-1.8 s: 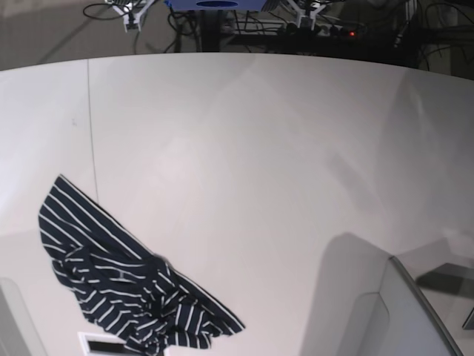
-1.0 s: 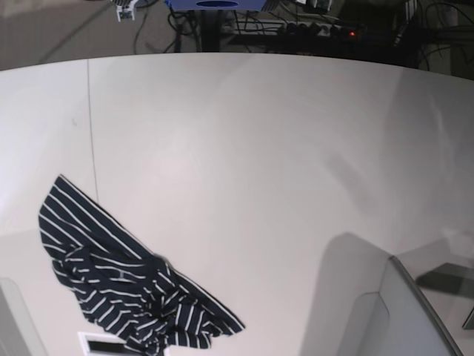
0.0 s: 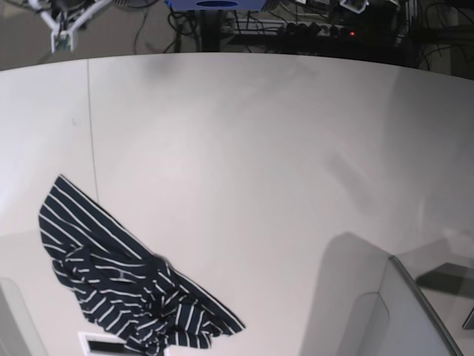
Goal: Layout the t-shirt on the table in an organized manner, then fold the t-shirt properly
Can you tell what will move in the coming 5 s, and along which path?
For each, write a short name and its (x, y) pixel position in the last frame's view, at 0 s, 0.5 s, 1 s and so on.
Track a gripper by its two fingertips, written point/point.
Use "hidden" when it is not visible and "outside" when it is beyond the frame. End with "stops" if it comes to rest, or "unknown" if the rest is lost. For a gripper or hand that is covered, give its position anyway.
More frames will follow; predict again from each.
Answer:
navy white-striped t-shirt: (126, 280) (126, 280) (126, 280) (127, 281) (133, 270) (132, 227) (130, 193) (134, 185) (142, 184) (146, 187) (145, 189)
robot's left gripper: (332, 20)/(332, 20) (315, 110)/(315, 110) (314, 121)/(314, 121) (314, 121)/(314, 121) (314, 126)/(314, 126) (265, 133)/(265, 133) (163, 127)/(163, 127) (169, 124)/(169, 124) (216, 139)/(216, 139) (219, 138)/(218, 138) (222, 136)/(222, 136)
robot's right gripper: (88, 33)/(88, 33) (71, 191)/(47, 190) (63, 214)/(41, 200) (74, 208)/(67, 202) (96, 175)/(95, 174) (123, 91)/(121, 91) (130, 87)/(128, 87) (149, 84)/(132, 91) (141, 117)/(119, 137) (166, 124)/(146, 143) (156, 141)/(151, 145)

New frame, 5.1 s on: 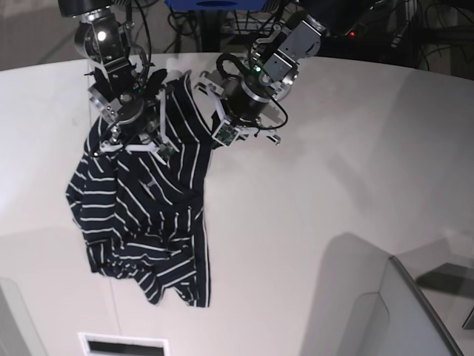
navy white-striped t-shirt: (145, 190) (144, 205) (141, 194) (141, 194) (139, 191) stops
robot's left gripper: (224, 136)/(224, 136) (284, 146)/(284, 146) (238, 145)/(238, 145) (177, 142)/(177, 142) (171, 125)/(171, 125) (181, 124)/(181, 124) (179, 126)/(179, 126) (239, 128)/(239, 128) (273, 169)/(272, 169) (275, 134)/(275, 134) (280, 132)/(280, 132)
robot's right gripper: (155, 142)/(153, 144) (135, 168)/(132, 169) (149, 138)/(147, 140) (156, 130)/(141, 143) (148, 121)/(128, 138) (155, 122)/(135, 138) (150, 127)/(130, 144) (167, 135)/(147, 152) (151, 141)/(129, 158) (151, 126)/(130, 142) (148, 130)/(127, 145)

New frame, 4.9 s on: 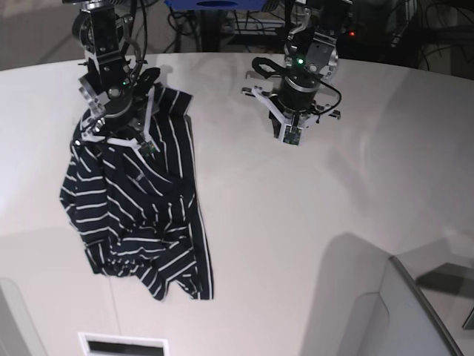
navy white-striped t-shirt: (138, 191) (138, 191) (138, 191) (138, 191) (139, 191) (149, 190) (177, 186) (208, 181) (227, 178) stops
robot's left gripper: (279, 133)/(279, 133) (280, 132)/(280, 132) (279, 131)/(279, 131) (224, 138)/(224, 138) (156, 142)/(156, 142) (203, 152)/(203, 152) (310, 149)/(310, 149) (314, 138)/(314, 138) stops
robot's right gripper: (148, 130)/(127, 144) (146, 137)/(125, 151) (136, 140)/(135, 141) (122, 160)/(121, 161) (113, 168)/(112, 168) (52, 194)/(51, 194) (2, 175)/(2, 175) (115, 127)/(87, 149) (167, 126)/(140, 154) (182, 121)/(159, 146) (173, 124)/(152, 145)

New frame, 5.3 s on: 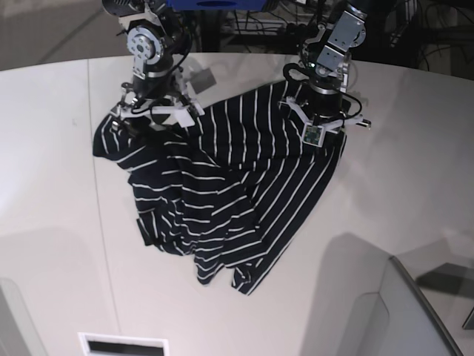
navy white-striped t-shirt: (228, 178) (228, 178) (229, 178) (229, 178) (229, 178) (223, 181) (216, 184) (219, 182) (228, 177) stops
robot's left gripper: (314, 139)/(314, 139) (314, 139)/(314, 139) (314, 139)/(314, 139) (314, 139)/(314, 139) (314, 139)/(314, 139) (315, 137)/(315, 137) (322, 131)/(321, 131) (327, 125)/(327, 125) (352, 121)/(352, 121) (354, 119)/(354, 119) (352, 131)/(352, 131)
robot's right gripper: (169, 126)/(150, 144) (177, 141)/(157, 159) (193, 150)/(174, 168) (199, 161)/(183, 179) (198, 170)/(183, 187) (177, 229)/(175, 231) (49, 272)/(47, 273) (49, 291)/(17, 306) (57, 246)/(18, 253) (42, 277)/(5, 289) (43, 207)/(13, 188)

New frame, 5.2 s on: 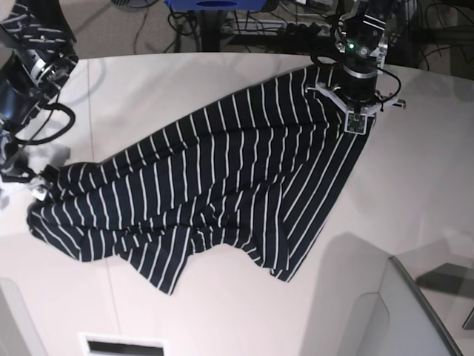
navy white-striped t-shirt: (226, 177) (226, 177) (224, 176) (204, 170) (207, 168) (211, 171) (213, 174) (214, 178) (212, 182) (212, 185) (216, 187)
robot's left gripper: (351, 131)/(350, 131) (354, 155)/(354, 155) (340, 199)/(340, 199) (330, 208)/(330, 208) (351, 208)/(351, 208) (344, 230)/(344, 230) (319, 145)/(319, 145) (336, 173)/(336, 173) (328, 192)/(328, 192) (337, 163)/(337, 163) (331, 148)/(331, 148)
robot's right gripper: (51, 193)/(23, 174) (67, 200)/(46, 189) (63, 187)/(61, 187) (12, 146)/(11, 146) (30, 129)/(28, 129) (32, 153)/(30, 153) (31, 147)/(30, 146) (33, 142)/(32, 142) (38, 154)/(36, 153) (37, 149)/(36, 148) (54, 164)/(52, 164)

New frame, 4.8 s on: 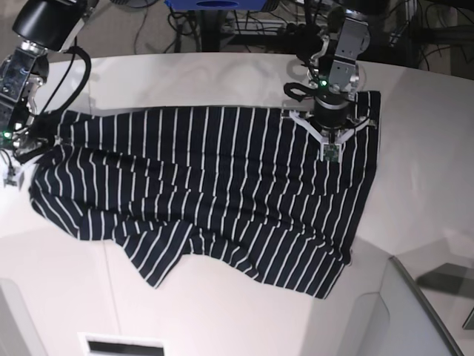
navy white-striped t-shirt: (215, 185) (225, 191) (234, 197) (235, 199) (236, 199) (236, 198) (233, 196) (233, 196) (232, 194) (222, 185) (221, 182)
robot's left gripper: (325, 147)/(325, 147) (333, 148)/(333, 148) (340, 148)/(340, 148) (345, 148)/(345, 148) (346, 143)/(346, 143) (371, 140)/(371, 140) (364, 146)/(364, 146) (361, 150)/(361, 150) (362, 149)/(362, 149) (362, 151)/(362, 151) (357, 151)/(357, 151)
robot's right gripper: (40, 147)/(38, 146) (86, 222)/(84, 221) (110, 263)/(93, 262) (116, 204)/(84, 208) (101, 195)/(80, 190) (105, 186)/(104, 186) (94, 167)/(93, 167) (101, 172)/(81, 168) (104, 176)/(103, 175) (89, 143)/(88, 143) (76, 133)/(75, 132)

